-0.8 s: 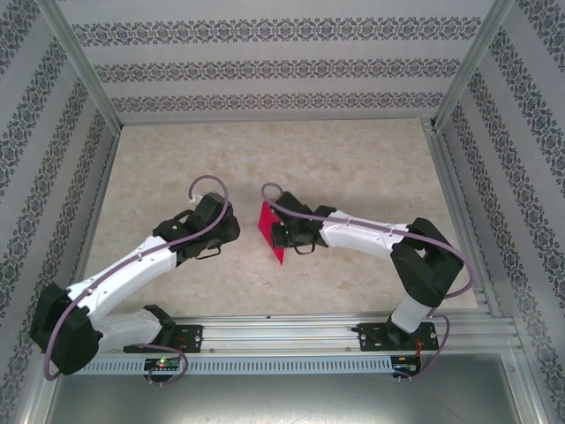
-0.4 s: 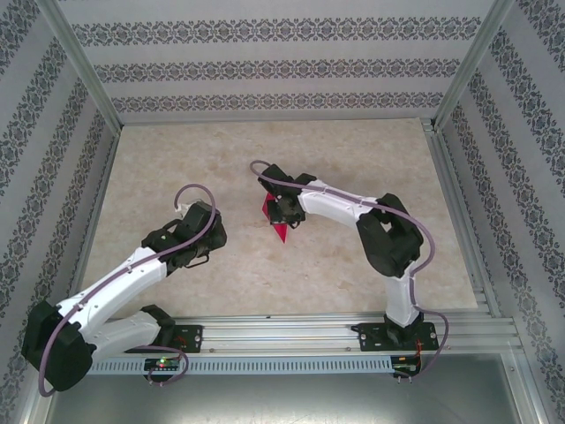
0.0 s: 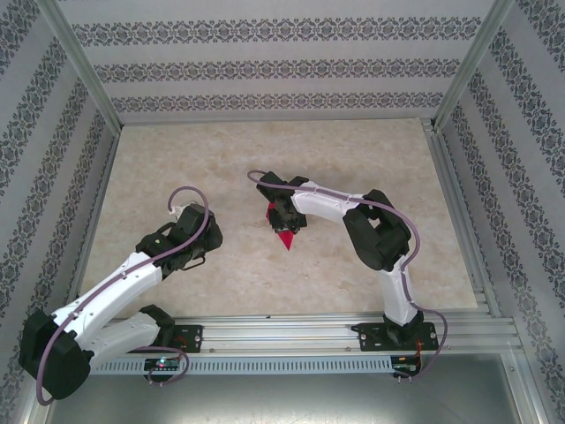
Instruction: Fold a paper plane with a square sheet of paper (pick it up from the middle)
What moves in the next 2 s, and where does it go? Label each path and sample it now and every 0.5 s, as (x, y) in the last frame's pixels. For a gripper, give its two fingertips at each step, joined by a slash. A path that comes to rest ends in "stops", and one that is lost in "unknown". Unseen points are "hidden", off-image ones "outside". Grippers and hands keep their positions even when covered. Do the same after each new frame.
robot's left gripper: (203, 237)/(215, 233) (202, 237)/(215, 233) (199, 237)/(212, 233) (144, 226)/(175, 212) (152, 211)/(182, 206)
robot's right gripper: (283, 229)/(290, 228) (280, 229)/(291, 228) (278, 203)/(301, 203) (375, 202)/(407, 210) (364, 200)/(395, 201)

